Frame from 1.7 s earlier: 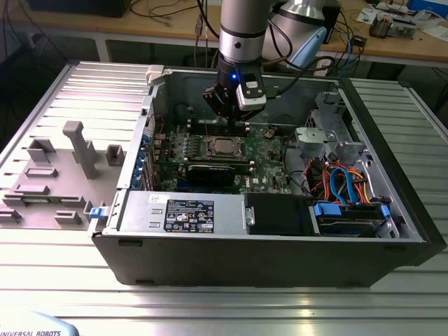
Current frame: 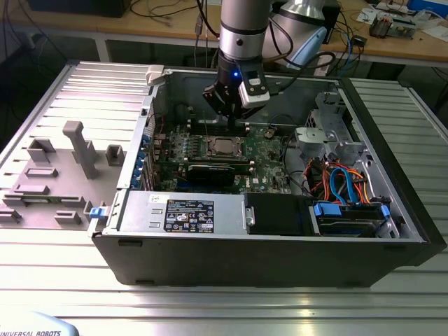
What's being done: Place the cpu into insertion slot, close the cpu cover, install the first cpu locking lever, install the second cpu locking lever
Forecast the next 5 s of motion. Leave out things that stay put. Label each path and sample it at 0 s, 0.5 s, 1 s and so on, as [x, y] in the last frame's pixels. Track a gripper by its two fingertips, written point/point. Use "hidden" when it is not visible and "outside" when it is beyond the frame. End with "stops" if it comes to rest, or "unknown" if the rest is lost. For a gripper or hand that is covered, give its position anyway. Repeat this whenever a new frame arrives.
gripper: [231, 129]/[231, 129] [231, 129]/[231, 129] [230, 129]/[229, 129] [229, 129]/[229, 129] [229, 129]/[229, 129] [229, 129]/[229, 129] [227, 129]/[227, 129] [223, 129]/[222, 129] stops

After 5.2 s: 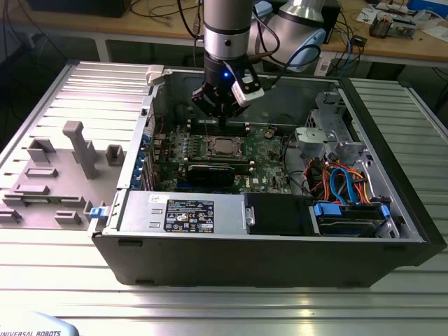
gripper: [221, 129]/[221, 129] [218, 129]/[218, 129] [211, 128]/[210, 128] [204, 128]/[204, 128] [201, 127]/[201, 127] [199, 125]/[199, 125] [198, 123]/[198, 123] [199, 120]/[198, 120] stops

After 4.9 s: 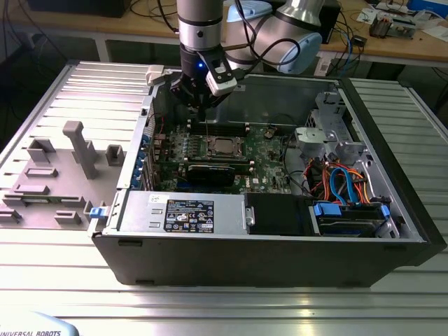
metal CPU locking lever: [207, 125] [208, 125] [209, 125] [209, 125] [214, 127] [218, 129] stops
gripper: [202, 120]/[201, 120] [202, 120]/[201, 120] [203, 120]/[203, 120] [207, 120]/[207, 120] [209, 120]/[209, 120] [209, 120]/[209, 120] [209, 120]/[209, 120] [209, 120]/[209, 120] [209, 118]/[209, 118] [210, 119]/[210, 119] [213, 120]/[212, 120]

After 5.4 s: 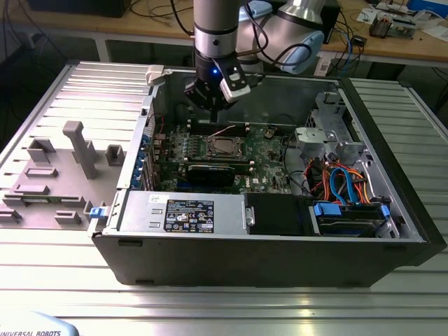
gripper: [214, 121]/[214, 121] [217, 122]/[216, 122] [217, 122]/[216, 122] [217, 122]/[216, 122] [217, 122]/[216, 122] [219, 123]/[219, 123] [221, 125]/[220, 125] [221, 125]/[221, 125] stops

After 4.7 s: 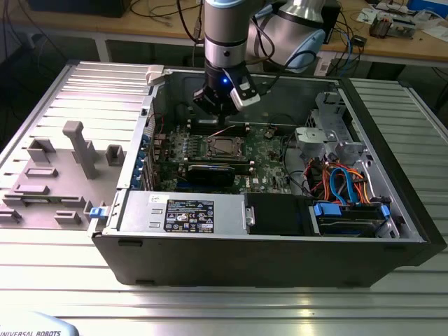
gripper: [221, 125]/[221, 125] [225, 126]/[224, 126] [226, 127]/[226, 127] [227, 128]/[227, 128] [229, 129]/[229, 129] [230, 130]/[230, 130] [230, 131]/[230, 131] [231, 133]/[231, 133] stops

